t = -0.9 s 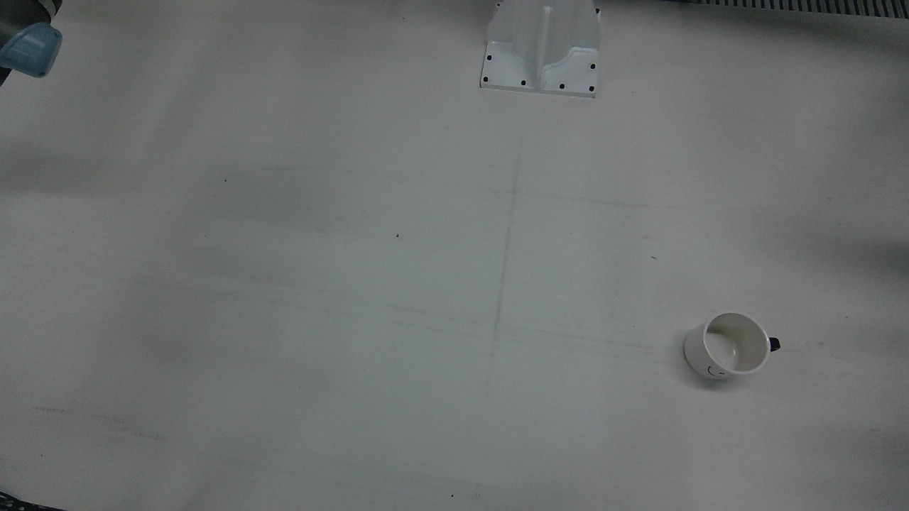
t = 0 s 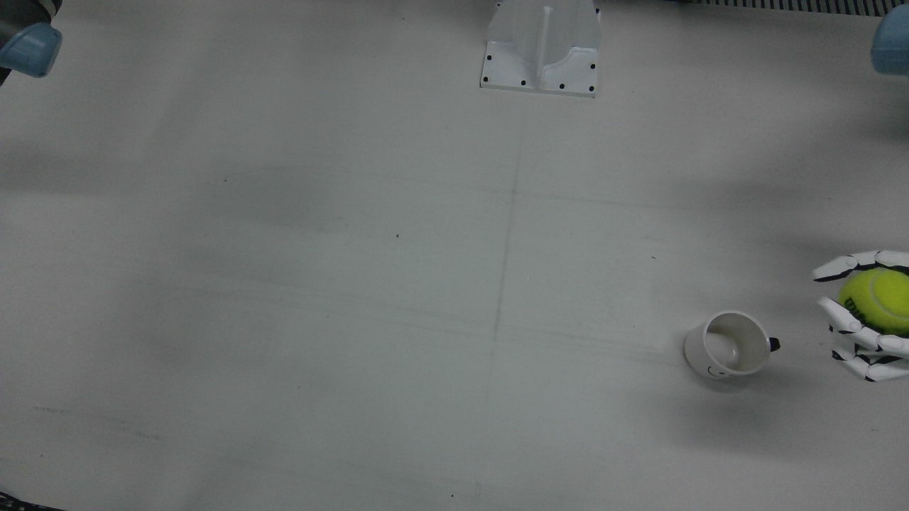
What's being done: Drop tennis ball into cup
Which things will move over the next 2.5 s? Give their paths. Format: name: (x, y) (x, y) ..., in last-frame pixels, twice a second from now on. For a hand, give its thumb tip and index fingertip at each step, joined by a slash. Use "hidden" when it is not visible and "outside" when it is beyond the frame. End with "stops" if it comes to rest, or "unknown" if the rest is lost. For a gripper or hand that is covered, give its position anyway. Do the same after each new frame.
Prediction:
yellow tennis ball: (879, 302) (814, 294) (785, 311) (755, 329) (727, 345) (725, 350)
five-fingered robot hand: (814, 277)/(821, 301) (761, 265)/(762, 292) (770, 263)/(787, 339) (780, 261)/(812, 385) (788, 260)/(835, 429) outside

